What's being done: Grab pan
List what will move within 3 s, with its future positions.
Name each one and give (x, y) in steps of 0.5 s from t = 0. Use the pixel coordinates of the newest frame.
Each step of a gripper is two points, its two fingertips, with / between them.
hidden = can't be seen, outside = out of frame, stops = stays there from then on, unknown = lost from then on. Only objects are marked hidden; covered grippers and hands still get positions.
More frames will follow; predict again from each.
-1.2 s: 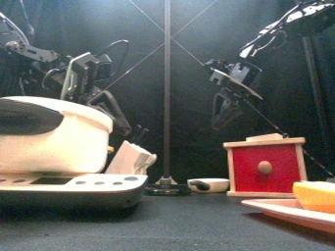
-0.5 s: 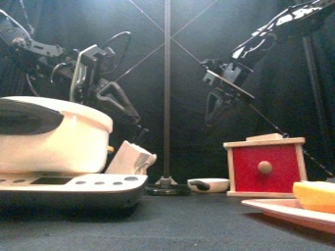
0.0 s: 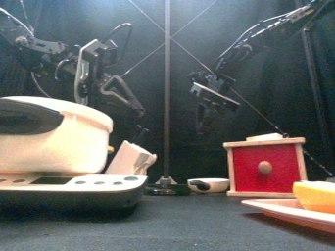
robot's left gripper: (142, 111)/(144, 104) (148, 103)/(150, 96) (149, 100)/(151, 95) (146, 104)/(147, 99) (144, 106)/(145, 102) stops
robot's right gripper: (193, 128)/(201, 130) (201, 138)/(209, 139) (203, 156)/(212, 157) (205, 172)/(218, 171) (212, 185)/(224, 183) (217, 187)/(221, 186) (215, 175)/(218, 175)

